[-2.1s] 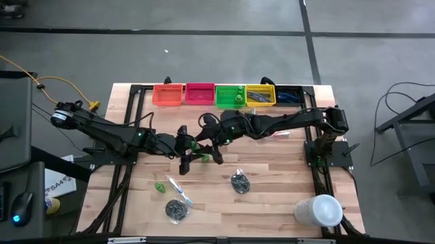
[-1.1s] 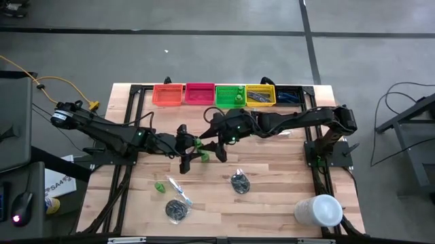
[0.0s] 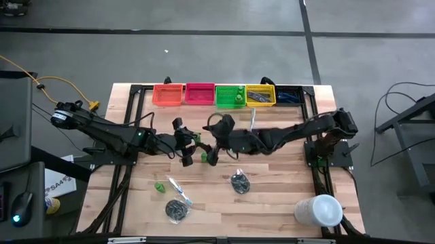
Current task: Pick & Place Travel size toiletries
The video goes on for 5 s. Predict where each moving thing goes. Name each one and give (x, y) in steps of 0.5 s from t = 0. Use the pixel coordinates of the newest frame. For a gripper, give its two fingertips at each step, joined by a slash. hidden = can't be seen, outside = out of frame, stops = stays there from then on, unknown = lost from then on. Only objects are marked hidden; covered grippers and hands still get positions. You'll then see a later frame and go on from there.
robot's left gripper: (201, 134)/(203, 142) (201, 133)/(202, 141) (201, 134)/(202, 142) (200, 135)/(201, 143) (201, 135)/(202, 147) (193, 127)/(194, 139) (168, 114)/(174, 126) (158, 110)/(165, 120) stops
robot's right gripper: (196, 142)/(203, 128) (191, 140)/(199, 127) (192, 140)/(197, 131) (194, 138)/(197, 132) (193, 140)/(195, 136) (206, 130)/(208, 127) (221, 102)/(224, 99) (224, 81)/(227, 80) (225, 86)/(229, 85) (229, 86)/(233, 85) (230, 88)/(233, 87)

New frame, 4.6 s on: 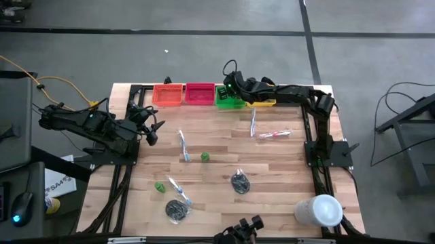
robot's left gripper: (158, 111)/(165, 120) (158, 111)/(165, 121) (158, 111)/(165, 121) (158, 111)/(165, 121) (159, 112)/(165, 121) (162, 120)/(167, 130) (162, 140)/(164, 150) (152, 164)/(160, 170) (152, 175)/(162, 179) (150, 183)/(161, 184) (154, 187)/(165, 187)
robot's right gripper: (230, 86)/(233, 85) (229, 88)/(233, 86) (229, 89)/(234, 87) (229, 88)/(234, 86) (231, 82)/(236, 80) (234, 101)/(238, 97) (236, 132)/(239, 127) (237, 143)/(241, 138) (239, 148)/(243, 142) stops

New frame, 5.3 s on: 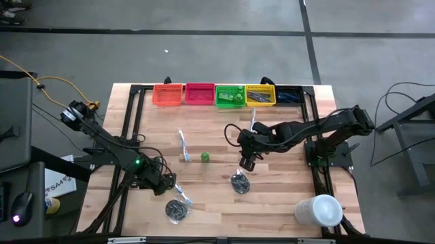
small green bottle: hidden hidden hidden hidden hidden hidden (190, 144) (191, 144) (191, 144) (188, 144) (205, 129)
robot's left gripper: (155, 187)/(166, 187) (156, 188)/(164, 188) (157, 189)/(162, 189) (157, 188)/(162, 188) (160, 178)/(164, 180) (176, 160)/(178, 163) (185, 141)/(186, 146) (187, 141)/(187, 146) (187, 142)/(187, 147) (186, 143)/(186, 148) (177, 135)/(179, 143)
robot's right gripper: (240, 152)/(243, 146) (240, 152)/(243, 146) (240, 152)/(243, 146) (241, 153)/(243, 147) (233, 162)/(233, 156) (215, 161)/(214, 154) (203, 146)/(203, 132) (194, 149)/(193, 136) (186, 151)/(185, 140) (188, 148)/(188, 146) (195, 137)/(195, 134)

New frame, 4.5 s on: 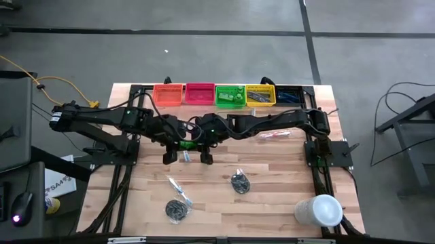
small green bottle: (188, 144) (205, 129) (221, 114) (231, 104) hidden (225, 98) stops
robot's left gripper: (186, 143)/(186, 148) (177, 135)/(179, 143) (163, 122)/(166, 129) (168, 129)/(171, 135) (173, 125)/(175, 131) (173, 124)/(175, 130) (172, 123)/(175, 128) (170, 128)/(172, 134) (171, 135)/(173, 141) (184, 141)/(187, 148) (199, 145)/(202, 153)
robot's right gripper: (188, 148)/(188, 146) (195, 137)/(195, 134) (203, 111)/(205, 109) (221, 90)/(223, 89) (224, 93)/(226, 91) (227, 96)/(228, 92) (228, 93)/(231, 88) (227, 95)/(230, 90) (225, 123)/(227, 118) (236, 128)/(239, 123) (248, 137)/(250, 132)

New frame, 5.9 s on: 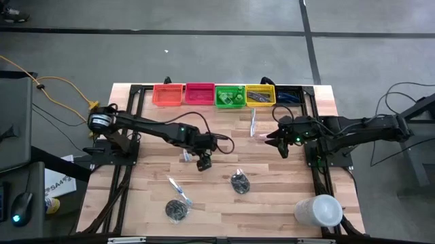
small green bottle: hidden hidden hidden (216, 148) (220, 146) (222, 144) (221, 144) (221, 139) (222, 113) (227, 90) (228, 91)
robot's left gripper: (204, 147)/(208, 160) (204, 151)/(208, 160) (205, 156)/(207, 160) (210, 153)/(211, 156) (221, 143)/(221, 147) (223, 142)/(223, 147) (222, 142)/(222, 147) (214, 136)/(215, 143) (194, 124)/(197, 130) (189, 122)/(192, 128) (186, 124)/(188, 129)
robot's right gripper: (265, 142)/(266, 138) (265, 143)/(266, 138) (265, 143)/(266, 138) (257, 145)/(258, 140) (238, 150)/(238, 141) (221, 152)/(221, 140) (220, 151)/(220, 145) (220, 145)/(220, 143) (220, 118)/(221, 116) (224, 91)/(226, 89) (227, 94)/(229, 93)

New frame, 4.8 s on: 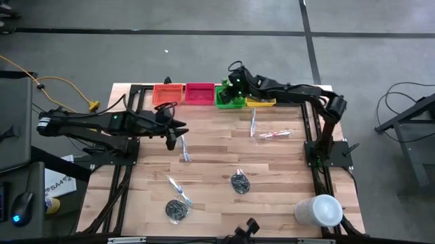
small green bottle: (227, 88) (231, 96) stops
robot's left gripper: (186, 124)/(188, 130) (186, 124)/(188, 129) (184, 123)/(185, 128) (178, 121)/(179, 127) (176, 127)/(176, 133) (174, 128)/(174, 134) stops
robot's right gripper: (224, 91)/(226, 90) (226, 96)/(231, 94) (230, 97)/(236, 94) (238, 96)/(243, 91) (246, 111)/(252, 107) (253, 124)/(260, 121) (273, 133)/(281, 130) (271, 140)/(276, 133) (273, 139)/(275, 131) (275, 132)/(276, 124) (278, 131)/(278, 124)

